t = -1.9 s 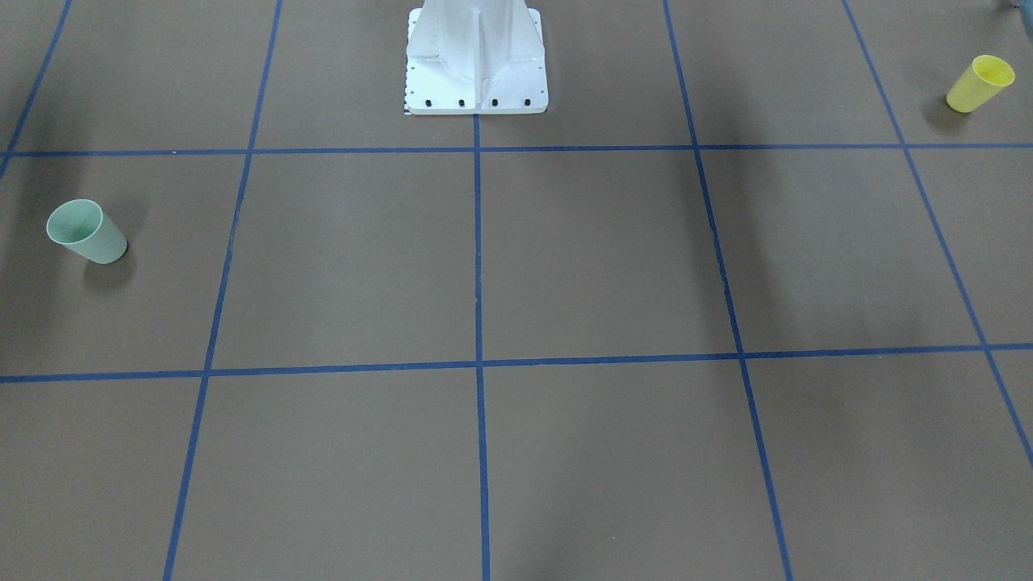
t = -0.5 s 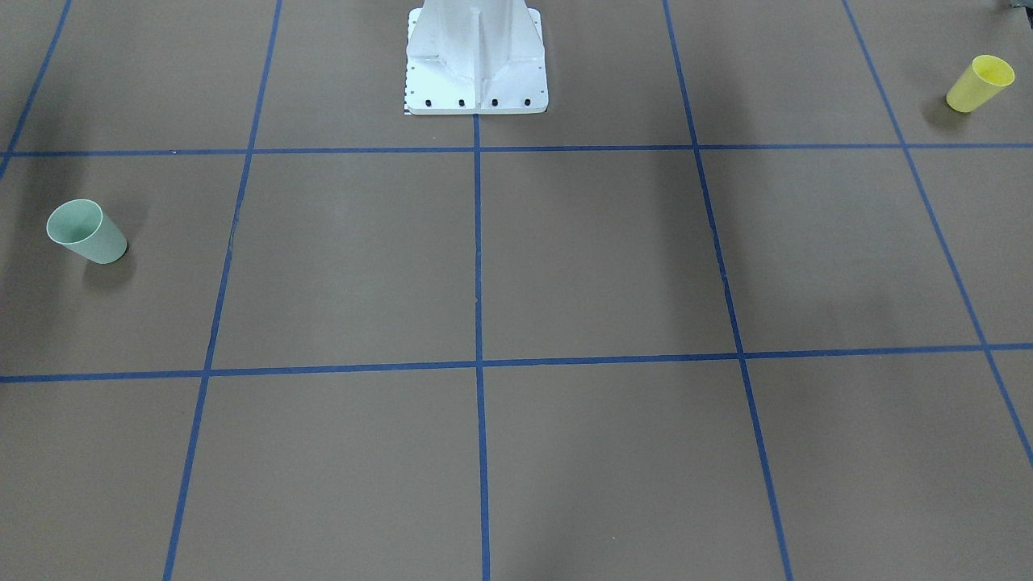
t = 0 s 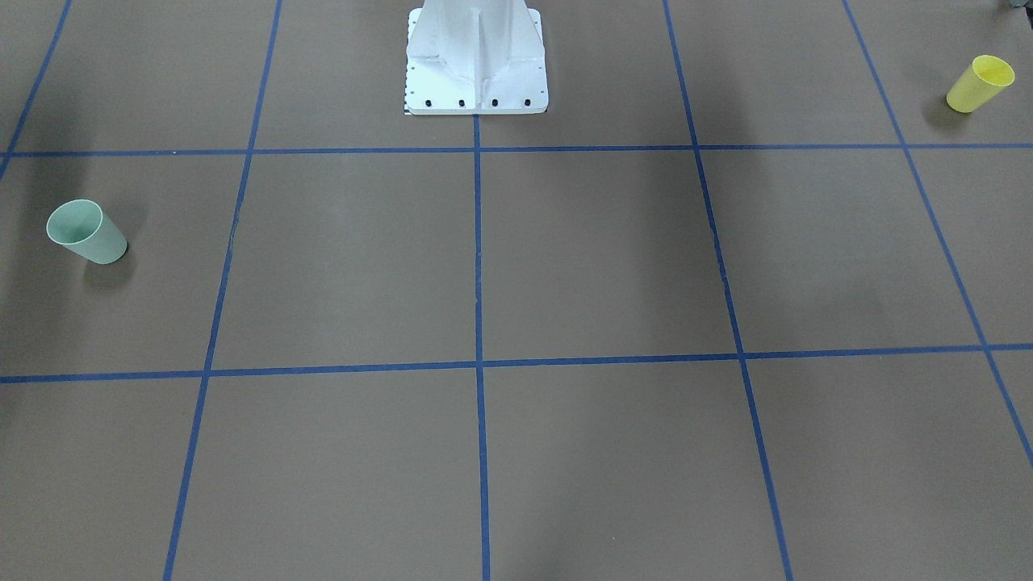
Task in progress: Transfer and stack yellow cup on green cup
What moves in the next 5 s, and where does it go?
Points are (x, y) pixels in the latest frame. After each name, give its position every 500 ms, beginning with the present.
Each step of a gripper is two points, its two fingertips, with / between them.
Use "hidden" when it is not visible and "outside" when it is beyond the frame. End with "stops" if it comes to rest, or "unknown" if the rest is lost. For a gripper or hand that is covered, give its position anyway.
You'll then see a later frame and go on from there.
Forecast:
robot's left gripper: outside outside/(1030, 178) outside outside/(1019, 167) (1013, 120)/(1003, 168) (973, 113)/(970, 162) (969, 103)/(977, 150) (965, 76)/(983, 120) (966, 75)/(990, 115) (960, 87)/(985, 125) (958, 84)/(985, 121)

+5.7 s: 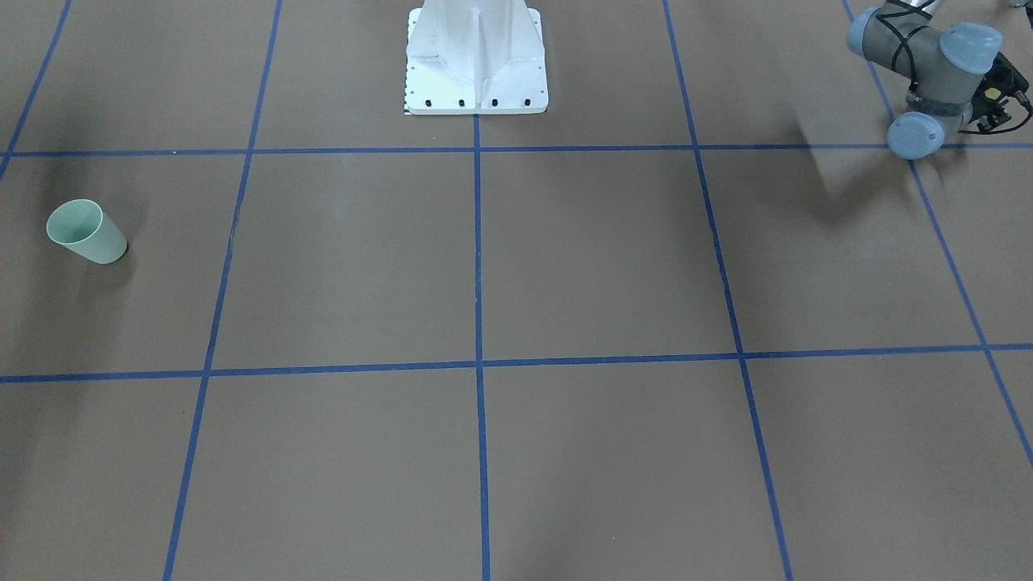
yellow cup: (980, 84) hidden hidden hidden hidden hidden hidden hidden (994, 389) (903, 374) (740, 348)
robot's left gripper: (972, 67)/(1002, 102) (966, 65)/(997, 98) (966, 64)/(997, 96) (973, 64)/(1001, 93) (1012, 31)/(1031, 58) outside outside outside outside (877, 409)/(824, 419) (730, 383)/(678, 367)

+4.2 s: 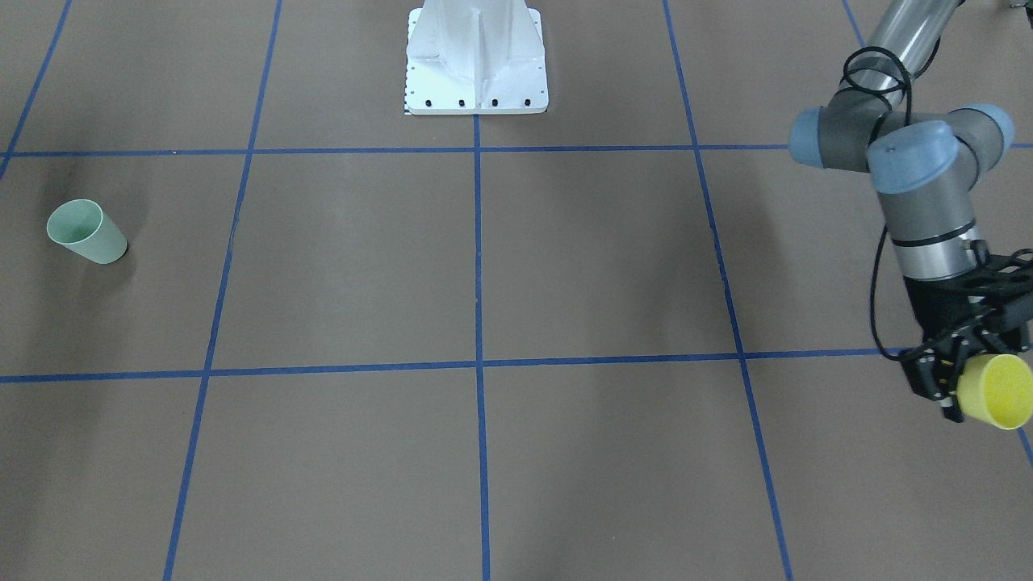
yellow cup: (994, 389) (831, 363) (677, 334) (613, 282) (573, 252) (541, 230) (510, 208) (479, 193) (451, 178) (445, 171) (438, 164)
robot's left gripper: (1011, 393)/(965, 419) (803, 404)/(747, 403) (677, 359)/(629, 333) (605, 307)/(572, 268) (578, 286)/(554, 246) (540, 261)/(519, 223) (505, 237)/(483, 198) (463, 214)/(442, 172) (448, 208)/(428, 166) (440, 198)/(420, 157) (430, 188)/(411, 146)
robot's right gripper: outside outside outside (49, 254)/outside (165, 261)/(105, 283) (270, 250)/(209, 268) (364, 221)/(304, 244) (403, 202)/(345, 226) (431, 188)/(375, 211) (436, 180)/(382, 203) (435, 184)/(388, 203)

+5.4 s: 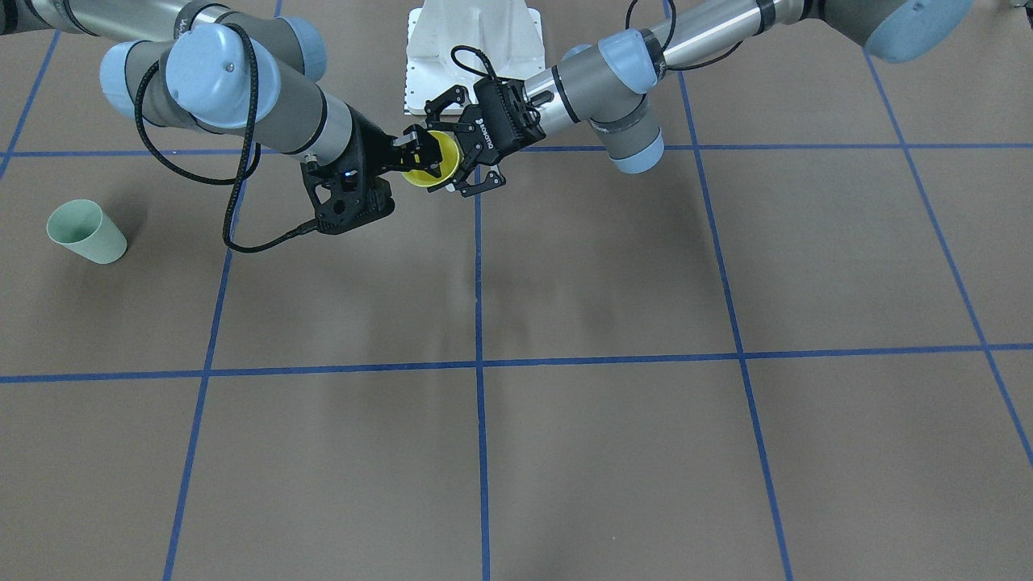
yellow cup: (433, 158) (434, 159) (434, 160) (435, 161) (436, 162) (436, 162) (436, 163) (429, 167) (420, 171) (410, 177) (330, 228)
robot's left gripper: (428, 188)/(410, 146) (430, 190)/(411, 148) (430, 190)/(412, 148) (430, 191)/(412, 149) (431, 192)/(413, 150) (432, 193)/(414, 151) (432, 193)/(414, 151) (431, 193)/(413, 151) (437, 198)/(412, 141) (439, 200)/(412, 143) (450, 216)/(420, 159)
robot's right gripper: (439, 178)/(394, 196) (438, 177)/(399, 193) (432, 180)/(404, 191) (429, 180)/(408, 188) (429, 178)/(411, 185) (426, 178)/(415, 183) (422, 180)/(413, 183) (419, 181)/(415, 182) (419, 180)/(416, 181) (396, 194)/(393, 195) (343, 231)/(340, 231)

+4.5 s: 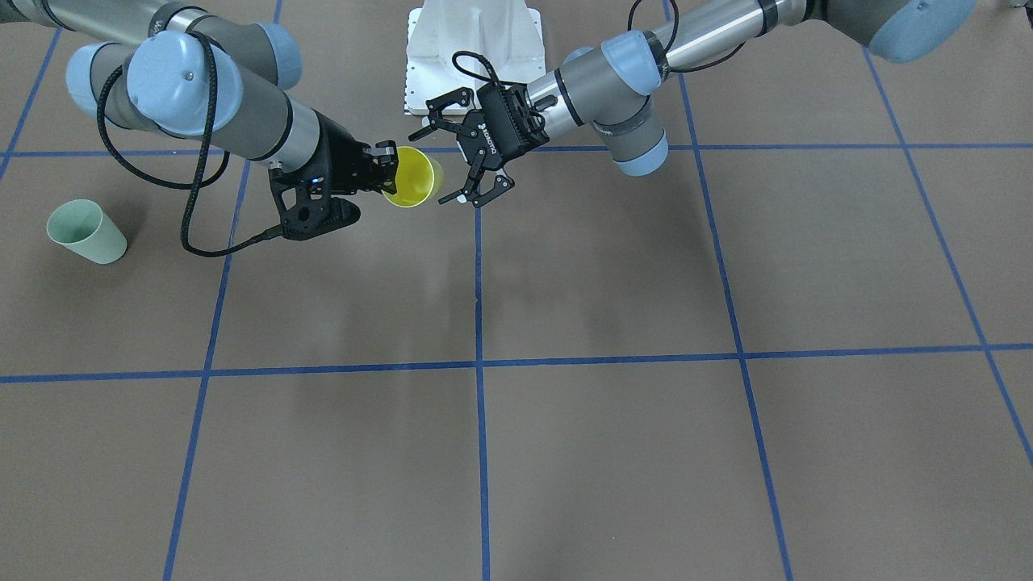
yellow cup: (412, 176) (331, 227) (250, 278) (120, 312) (30, 314) (9, 291) (15, 258) (20, 225) (31, 218) (42, 214) (54, 213)
robot's left gripper: (439, 200)/(412, 143) (450, 216)/(420, 159) (557, 311)/(510, 267) (739, 390)/(674, 358) (869, 385)/(790, 358) (970, 367)/(887, 350) outside/(947, 344) outside/(956, 343) stops
robot's right gripper: (396, 194)/(394, 195) (344, 230)/(341, 231) (241, 293)/(239, 294) (94, 337)/(91, 338) outside outside outside outside (16, 233)/(13, 234) (25, 229)/(22, 230) (29, 229)/(26, 230)

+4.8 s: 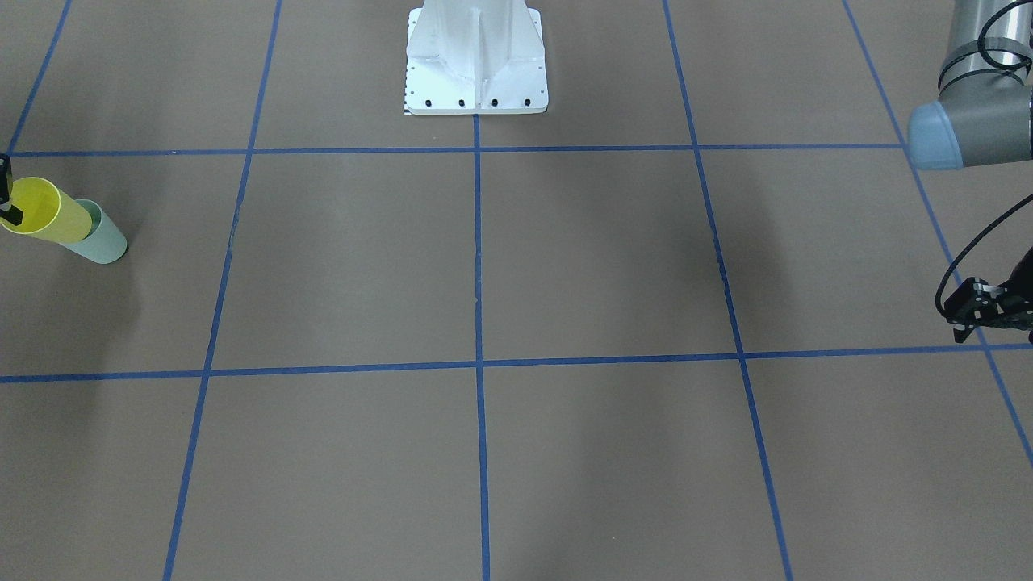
yellow cup: (48, 211) (61, 216) (73, 220) (82, 223) stops
robot's left gripper: outside/(961, 338) outside/(961, 337) outside/(961, 336) outside/(962, 337) outside/(1000, 335) outside outside outside outside stops
robot's right gripper: (27, 229)/(24, 230) (31, 229)/(28, 230) (37, 230)/(33, 231) (53, 224)/(8, 237) (25, 233)/outside outside outside outside outside outside outside

